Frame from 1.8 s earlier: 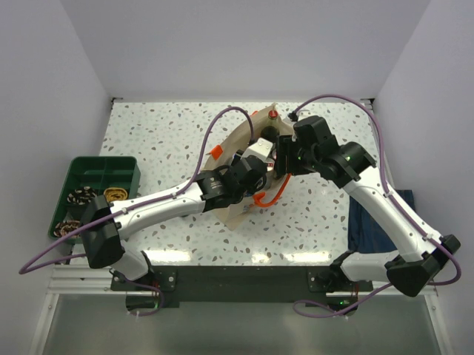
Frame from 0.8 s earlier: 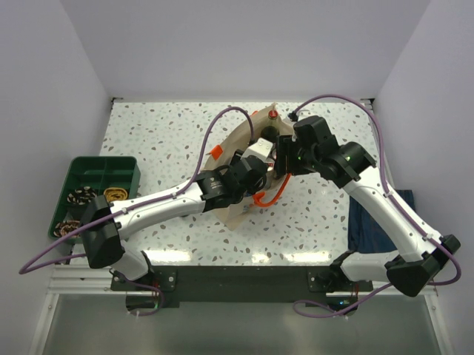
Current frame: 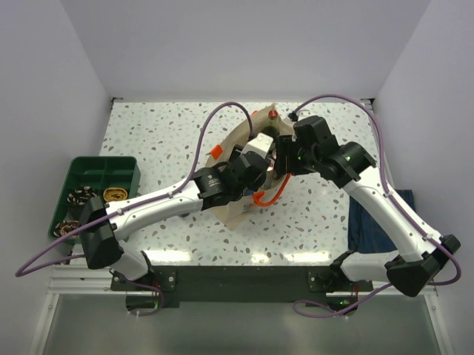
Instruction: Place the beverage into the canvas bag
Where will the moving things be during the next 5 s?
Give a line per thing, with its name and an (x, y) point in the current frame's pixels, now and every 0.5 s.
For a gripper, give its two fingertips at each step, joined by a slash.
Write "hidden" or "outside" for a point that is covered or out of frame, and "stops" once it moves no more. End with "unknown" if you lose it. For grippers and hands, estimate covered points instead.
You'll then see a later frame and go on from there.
robot's left gripper: (241, 165)/(257, 173) (242, 164)/(257, 172) (242, 164)/(257, 172) (242, 164)/(257, 171) (242, 164)/(257, 171) (242, 164)/(257, 171) (242, 160)/(258, 168) (242, 153)/(259, 160) (231, 144)/(250, 151) (209, 140)/(230, 145) (181, 146)/(203, 148)
robot's right gripper: (275, 167)/(292, 165) (275, 167)/(292, 165) (275, 167)/(292, 165) (274, 167)/(292, 165) (274, 167)/(291, 165) (274, 167)/(291, 165) (274, 167)/(291, 165) (274, 167)/(291, 165) (274, 167)/(291, 165) (271, 163)/(288, 161) (267, 154)/(285, 151)

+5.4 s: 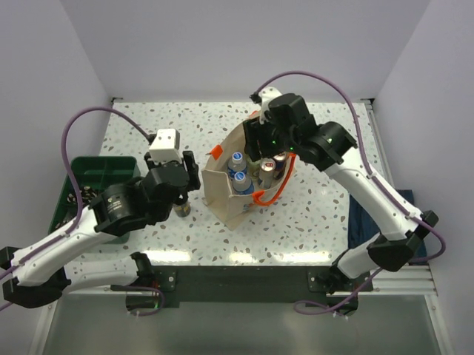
robot's left gripper: (176, 165)/(197, 165) (157, 180)/(176, 176) (156, 184)/(176, 179) (184, 163)/(205, 162) (199, 156)/(215, 158) (204, 160)/(220, 162) (204, 160)/(220, 163) (203, 161)/(219, 163) (203, 163)/(216, 165) (205, 163)/(207, 164) (206, 165)/(213, 166)
robot's right gripper: (245, 150)/(262, 143) (205, 184)/(219, 168) (212, 179)/(228, 165) (246, 158)/(262, 152) (241, 165)/(256, 159) (237, 178)/(252, 172) (232, 183)/(247, 176) (238, 179)/(246, 175) (241, 176)/(250, 173) (249, 174)/(257, 172) (248, 174)/(257, 172)

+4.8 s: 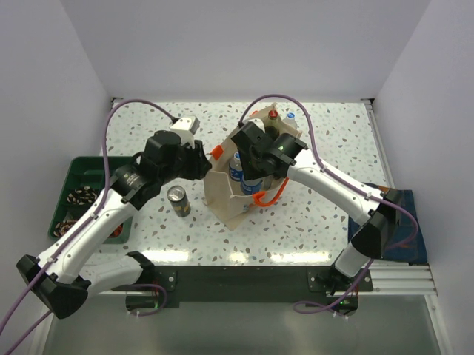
robot's left gripper: (203, 163)/(211, 165) (211, 165)/(211, 165) (208, 164)/(208, 164) (209, 165)/(209, 165) (212, 169)/(212, 169) (212, 169)/(212, 169) (212, 170)/(212, 170) (212, 169)/(212, 169) (211, 168)/(214, 169) (208, 166)/(215, 168) (186, 156)/(204, 159)
robot's right gripper: (249, 174)/(257, 172) (248, 174)/(257, 172) (249, 174)/(258, 172) (248, 174)/(257, 173) (246, 175)/(255, 173) (247, 172)/(255, 170) (249, 175)/(258, 173) (249, 183)/(264, 178) (247, 180)/(263, 175) (242, 168)/(258, 163) (216, 163)/(232, 153)

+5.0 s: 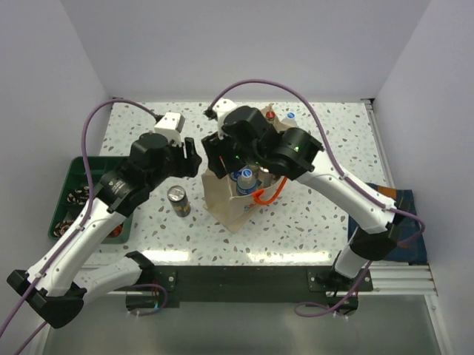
dark beverage can with yellow band: (179, 201) (179, 201) (179, 201) (179, 202) (179, 202) (179, 202) (179, 202) (179, 199) (178, 196) (177, 193) (179, 176)
robot's left gripper: (183, 156)/(200, 158) (157, 173)/(174, 171) (136, 182)/(151, 175) (136, 180)/(151, 173) (132, 180)/(147, 172) (133, 180)/(147, 172) (132, 180)/(147, 172) (133, 181)/(147, 173) (141, 179)/(155, 172) (145, 176)/(159, 170) (153, 173)/(166, 168)
robot's right gripper: (209, 166)/(225, 155) (185, 186)/(199, 171) (181, 198)/(193, 183) (170, 207)/(183, 189) (168, 205)/(182, 186) (170, 199)/(185, 180) (170, 204)/(183, 188) (172, 203)/(182, 190) (174, 204)/(185, 191) (171, 191)/(183, 178) (172, 171)/(186, 157)

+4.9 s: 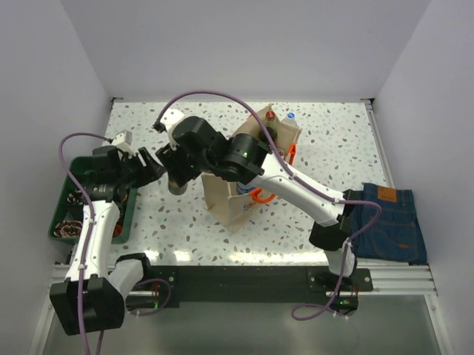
dark beverage can with yellow band: (176, 180) (195, 160) hidden (233, 149) (233, 159) (232, 169) (228, 176) (228, 180) (226, 177) (225, 182) (224, 185)
robot's left gripper: (151, 174)/(165, 169) (163, 152)/(177, 152) (180, 146)/(193, 150) (201, 155)/(211, 161) (203, 164)/(212, 169) (206, 166)/(207, 166) stops
robot's right gripper: (170, 173)/(185, 160) (186, 152)/(203, 139) (210, 130)/(230, 117) (219, 136)/(238, 124) (223, 147)/(242, 136) (222, 156)/(240, 145) (216, 163)/(233, 153) (217, 166)/(234, 159) (216, 164)/(233, 157) (216, 172)/(231, 165) (215, 179)/(230, 171)

